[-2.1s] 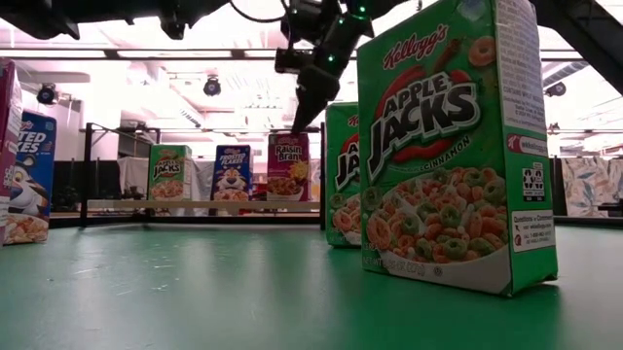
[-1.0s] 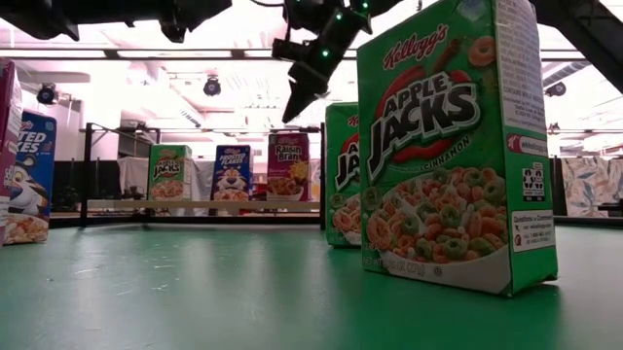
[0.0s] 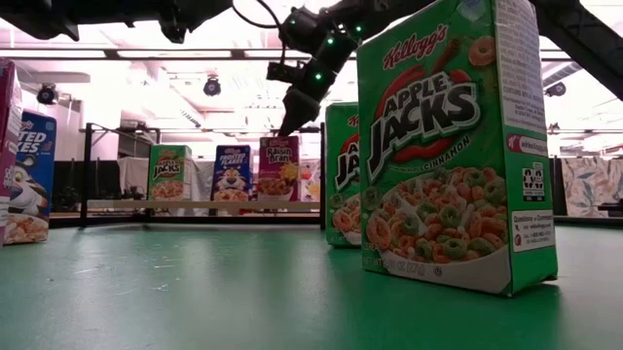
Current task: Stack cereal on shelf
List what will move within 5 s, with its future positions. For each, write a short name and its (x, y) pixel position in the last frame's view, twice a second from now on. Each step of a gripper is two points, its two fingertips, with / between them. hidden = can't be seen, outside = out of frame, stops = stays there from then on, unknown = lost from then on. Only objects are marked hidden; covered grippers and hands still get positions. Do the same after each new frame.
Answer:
robot's left gripper: (230, 1)/outside (231, 1)/outside (231, 2)/outside (231, 3)/outside (231, 4)/outside (234, 30)/(232, 19) (238, 67)/(238, 67) (238, 61)/(237, 60) (238, 57)/(238, 57) stops
robot's right gripper: (280, 142)/(280, 142) (283, 144)/(283, 144) (274, 126)/(274, 126) (269, 138)/(269, 138) (274, 154)/(274, 154) (285, 135)/(285, 135) (274, 120)/(274, 120) (268, 141)/(268, 141) (275, 144)/(275, 144) (278, 137)/(278, 137) (283, 138)/(283, 138)

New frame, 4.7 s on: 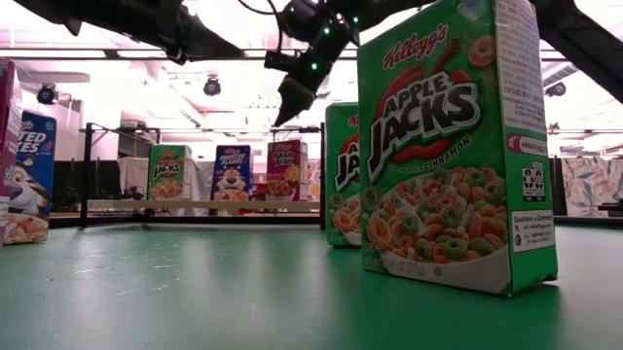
robot's right gripper: (275, 125)/(275, 125) (290, 146)/(290, 146) (292, 149)/(292, 149) (292, 146)/(292, 146) (286, 132)/(287, 132) (287, 112)/(287, 112) (291, 140)/(291, 140) (288, 142)/(288, 142) (283, 137)/(283, 137) (291, 145)/(291, 145) (291, 141)/(291, 141)

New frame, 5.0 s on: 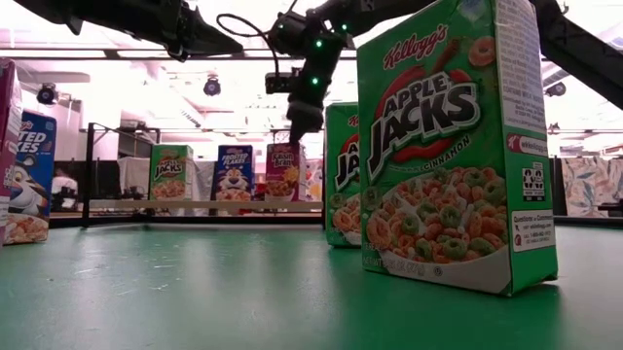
robot's left gripper: (241, 48)/(241, 48) (240, 49)/(240, 49) (244, 31)/(244, 31) (274, 46)/(274, 46) (284, 100)/(283, 100) (295, 125)/(292, 124) (292, 143)/(290, 143) (295, 148)/(292, 148) (304, 142)/(304, 143) (295, 145)/(296, 146) (296, 145)/(298, 145)
robot's right gripper: (291, 141)/(291, 141) (307, 105)/(307, 105) (322, 66)/(322, 66) (357, 81)/(357, 81) (390, 88)/(390, 88) (402, 90)/(402, 90) (406, 97)/(406, 97) stops

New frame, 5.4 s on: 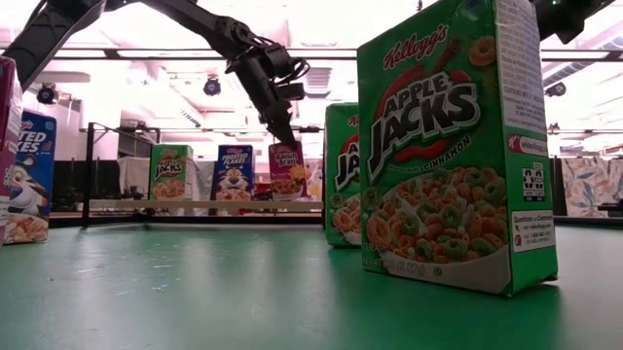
robot's left gripper: (294, 147)/(295, 147) (296, 146)/(297, 147) (295, 151)/(296, 152) (296, 150)/(298, 151) (299, 126)/(300, 126) (297, 149)/(297, 149) (300, 147)/(299, 147) (301, 138)/(301, 139) (305, 144)/(305, 144) (304, 151)/(304, 151) (307, 150)/(307, 150)

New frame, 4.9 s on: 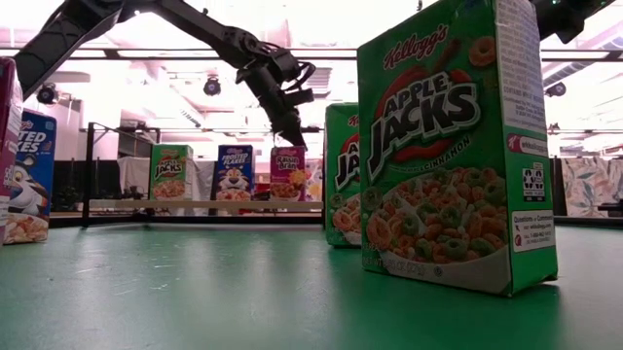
robot's left gripper: (307, 150)/(307, 150) (307, 141)/(307, 141) (271, 131)/(271, 131) (267, 153)/(267, 153) (272, 150)/(272, 150) (270, 144)/(270, 144) (285, 147)/(285, 147) (282, 150)/(282, 150) (280, 150)/(280, 150) stops

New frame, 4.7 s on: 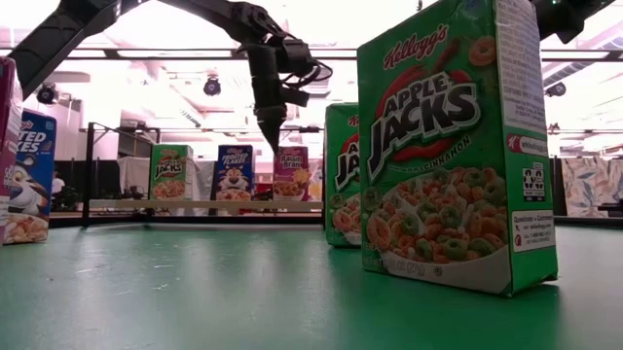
blue Frosted Flakes box: (19, 177) (19, 177) (19, 177) (19, 177) (19, 177) (19, 177) (18, 177) (19, 177) (65, 133) (192, 59) (227, 87)
robot's left gripper: (276, 151)/(276, 151) (273, 151)/(273, 151) (286, 143)/(286, 143) (266, 62)/(266, 62) (138, 60)/(138, 60) (18, 59)/(31, 55) outside/(7, 109) outside/(17, 128) (38, 103)/(48, 101) (201, 15)/(203, 11) (224, 68)/(222, 69)
robot's right gripper: (404, 94)/(404, 94) (404, 94)/(404, 94) (405, 96)/(405, 96) (405, 96)/(405, 96) (400, 87)/(400, 87) (393, 72)/(393, 72) (389, 62)/(389, 62) (389, 62)/(389, 62) (389, 63)/(389, 63) (390, 66)/(390, 66) (395, 76)/(395, 76)

